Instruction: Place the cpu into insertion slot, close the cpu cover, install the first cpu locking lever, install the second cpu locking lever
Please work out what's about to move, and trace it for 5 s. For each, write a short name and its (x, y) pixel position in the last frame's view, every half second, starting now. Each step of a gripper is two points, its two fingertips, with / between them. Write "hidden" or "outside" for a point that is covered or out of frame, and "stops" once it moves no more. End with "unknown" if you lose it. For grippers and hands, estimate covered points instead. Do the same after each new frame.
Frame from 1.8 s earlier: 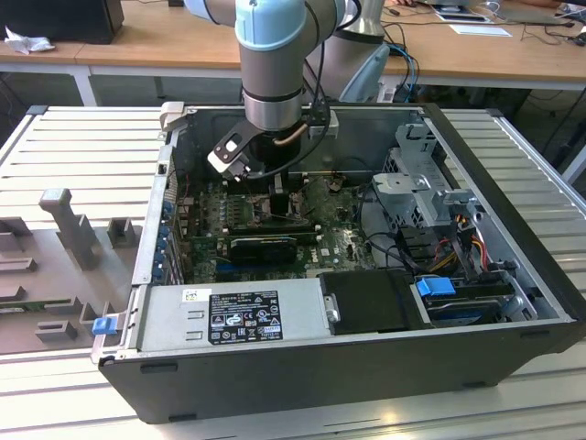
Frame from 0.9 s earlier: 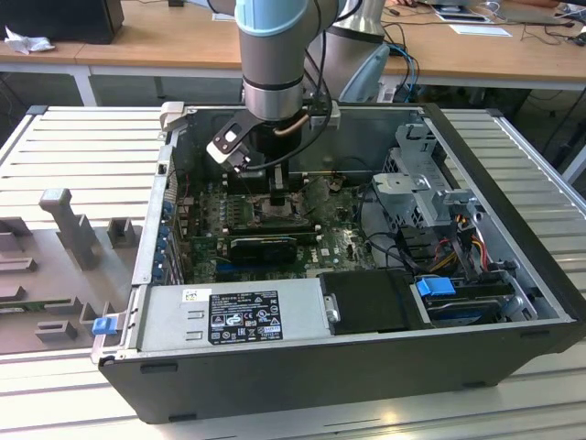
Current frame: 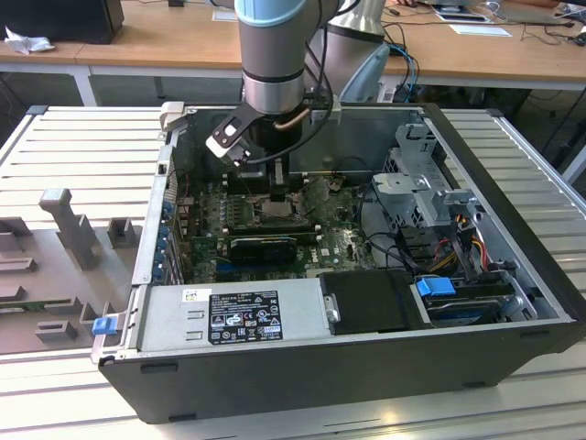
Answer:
gripper: (279, 201)/(279, 201) (280, 195)/(280, 195) (284, 191)/(284, 190) (284, 182)/(284, 182) (285, 169)/(285, 169) (293, 165)/(293, 165) (308, 166)/(308, 166) (322, 168)/(322, 167) (331, 171)/(331, 170) (337, 174)/(337, 174) (342, 177)/(342, 177)

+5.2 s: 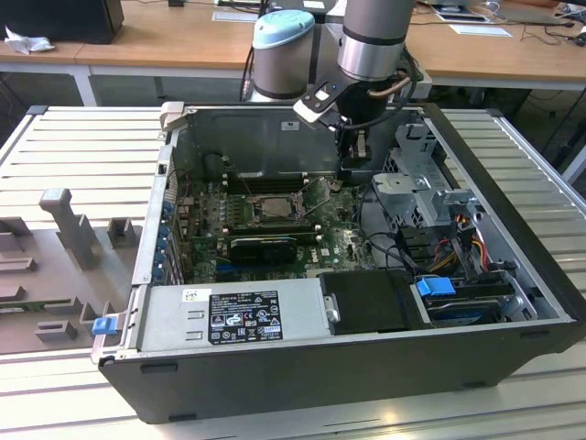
gripper: (343, 179)/(343, 179) (343, 184)/(343, 184) (342, 188)/(342, 188) (337, 189)/(337, 189) (336, 189)/(336, 189) (334, 189)/(334, 189) (333, 189)/(333, 189) (331, 189)/(330, 189) (327, 190)/(327, 189) stops

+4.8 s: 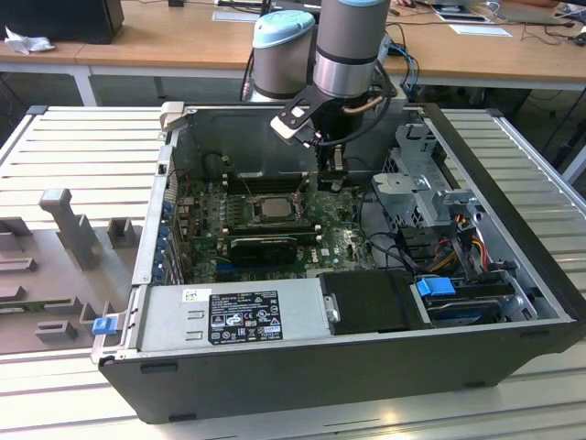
metal CPU socket cover: (306, 192) (304, 191) (302, 190) (300, 190) (297, 190) (294, 191) (290, 194) (287, 197) (283, 200) (279, 204) (278, 205)
gripper: (323, 190)/(323, 189) (321, 190)/(321, 190) (318, 190)/(318, 190) (315, 190)/(315, 190) (311, 190)/(311, 190) (307, 190)/(307, 190) (300, 190)/(300, 190) (294, 191)/(294, 191) (289, 196)/(289, 196) (282, 200)/(282, 200) (278, 201)/(278, 200)

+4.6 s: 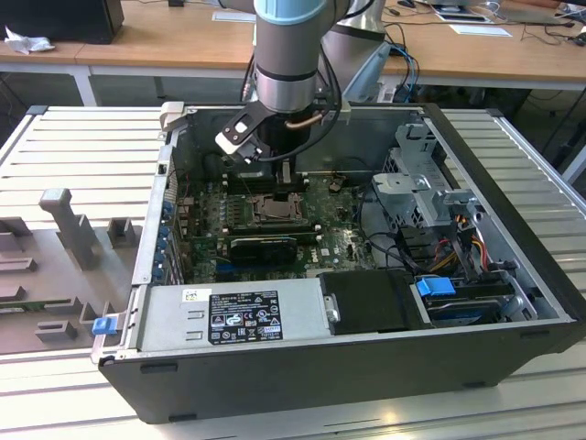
gripper: (281, 200)/(281, 200) (277, 201)/(277, 200) (277, 200)/(277, 200) (277, 200)/(277, 199) (277, 199)/(277, 199) (277, 196)/(277, 196) (278, 193)/(278, 192) (278, 187)/(278, 187) (278, 184)/(278, 184) stops

